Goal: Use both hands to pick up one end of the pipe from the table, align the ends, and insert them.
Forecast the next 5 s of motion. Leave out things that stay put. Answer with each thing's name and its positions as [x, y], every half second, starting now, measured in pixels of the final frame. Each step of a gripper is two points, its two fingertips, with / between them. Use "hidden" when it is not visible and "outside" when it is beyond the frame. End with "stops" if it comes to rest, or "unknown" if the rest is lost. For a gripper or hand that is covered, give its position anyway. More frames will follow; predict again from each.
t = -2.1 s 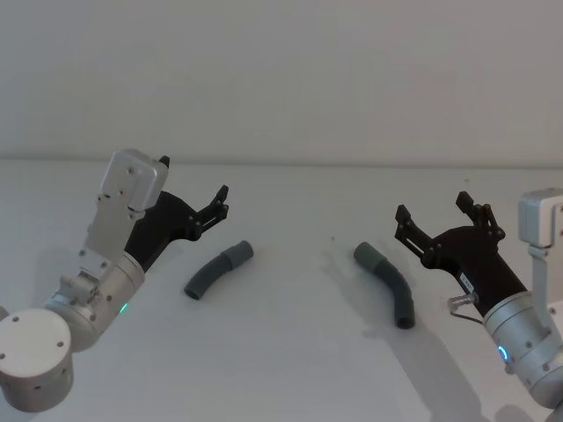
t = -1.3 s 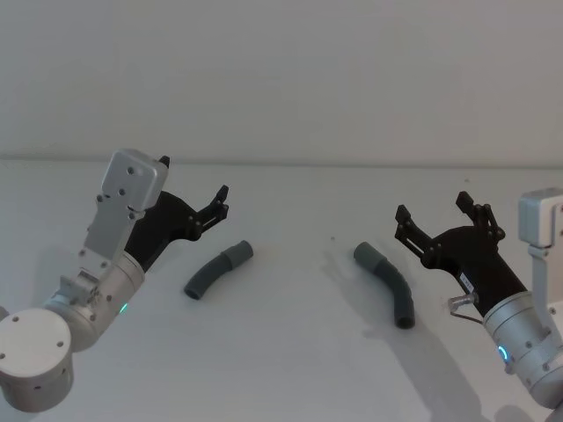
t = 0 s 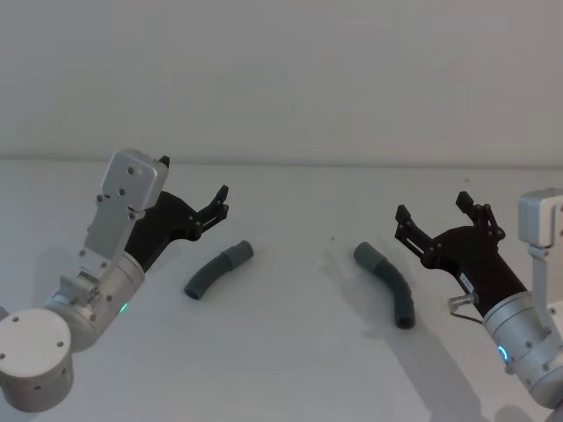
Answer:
robot's left gripper: [169, 160]/[224, 191] [169, 160]/[224, 191] [169, 161]/[225, 192] [179, 184]/[231, 216] [189, 208]/[235, 245] [194, 218]/[236, 256] [200, 221]/[241, 257] [203, 225]/[243, 259] [202, 227]/[242, 261] [207, 230]/[246, 263] [211, 232]/[249, 265]

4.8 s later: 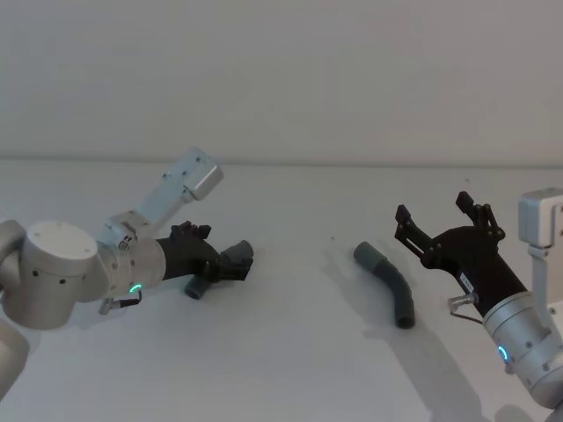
robot's left gripper: [210, 231]/[248, 264] [212, 235]/[250, 268] [212, 238]/[250, 270] [212, 244]/[250, 273] [211, 246]/[249, 274] [213, 249]/[247, 272] [215, 250]/[245, 271] [217, 252]/[243, 271] [218, 254]/[241, 269] [220, 255]/[239, 268] [222, 256]/[237, 267]

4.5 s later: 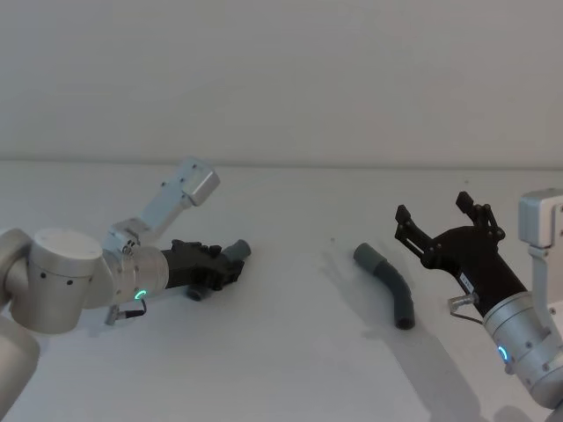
robot's right gripper: [402, 207]/[461, 192] [402, 207]/[461, 192] [402, 207]/[461, 192] [402, 207]/[461, 192] [396, 212]/[454, 196] [384, 238]/[438, 219] [374, 253]/[426, 235] [366, 260]/[416, 242] [367, 268]/[416, 250] [369, 276]/[417, 259] [371, 280]/[418, 263]

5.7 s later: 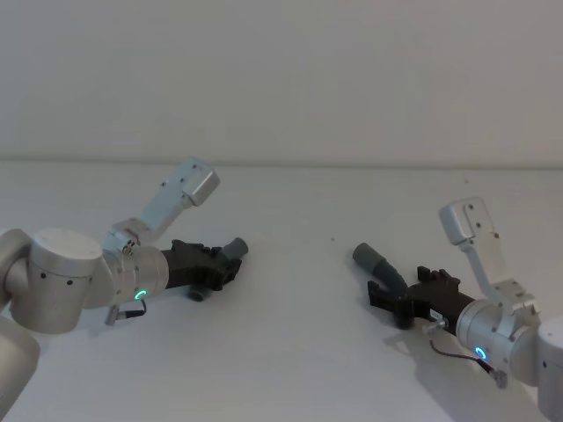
grey hose with white connector: [221, 263] [221, 263] [221, 263] [221, 263] [220, 261] [214, 235] [224, 222] [232, 236] [230, 258] [229, 272] [233, 277]
grey hose with open socket: [388, 281] [387, 282] [389, 282] [391, 281] [391, 280] [395, 259] [397, 249] [398, 259] [399, 288] [403, 304] [401, 311]
robot's left gripper: [222, 257]/[236, 266] [222, 257]/[236, 267] [222, 257]/[236, 267] [222, 257]/[236, 267] [221, 254]/[235, 264] [215, 227]/[229, 239] [228, 213]/[241, 228] [242, 228]/[250, 244] [242, 250]/[247, 268] [240, 265]/[244, 284] [244, 277]/[247, 297]
robot's right gripper: [371, 285]/[419, 268] [375, 285]/[413, 272] [386, 282]/[400, 277] [390, 281]/[398, 279] [390, 279]/[398, 276] [391, 257]/[399, 254] [390, 246]/[397, 241] [392, 260]/[398, 253] [397, 291]/[401, 281] [400, 308]/[403, 297] [405, 321]/[408, 309]

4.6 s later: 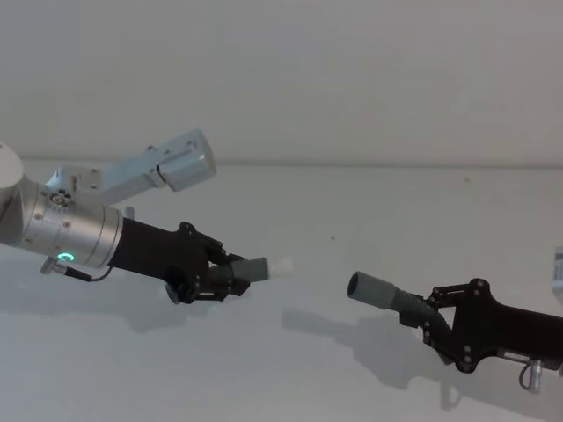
grey hose with white connector: [229, 274] [234, 278] [240, 282] [244, 284] [245, 285] [247, 286] [250, 285] [253, 283] [256, 282] [259, 282] [262, 282]
grey hose with open socket: [404, 307] [400, 312] [396, 318] [388, 318] [380, 314] [376, 312] [374, 309] [373, 307] [373, 305] stops
robot's left gripper: [240, 268]/[244, 287] [245, 278]/[247, 298] [254, 279]/[255, 299] [258, 279]/[259, 299] [259, 283]/[260, 303] [260, 284]/[260, 303] [264, 281]/[264, 300] [267, 280]/[267, 299] [269, 280]/[268, 298] [272, 278]/[271, 297] [278, 279]/[277, 297]
robot's right gripper: [401, 311]/[404, 300] [405, 322]/[407, 311] [396, 327]/[399, 315] [384, 323]/[387, 312] [375, 320]/[379, 309] [372, 317]/[375, 307] [372, 316]/[375, 305] [370, 312]/[374, 301] [370, 309]/[373, 299] stops

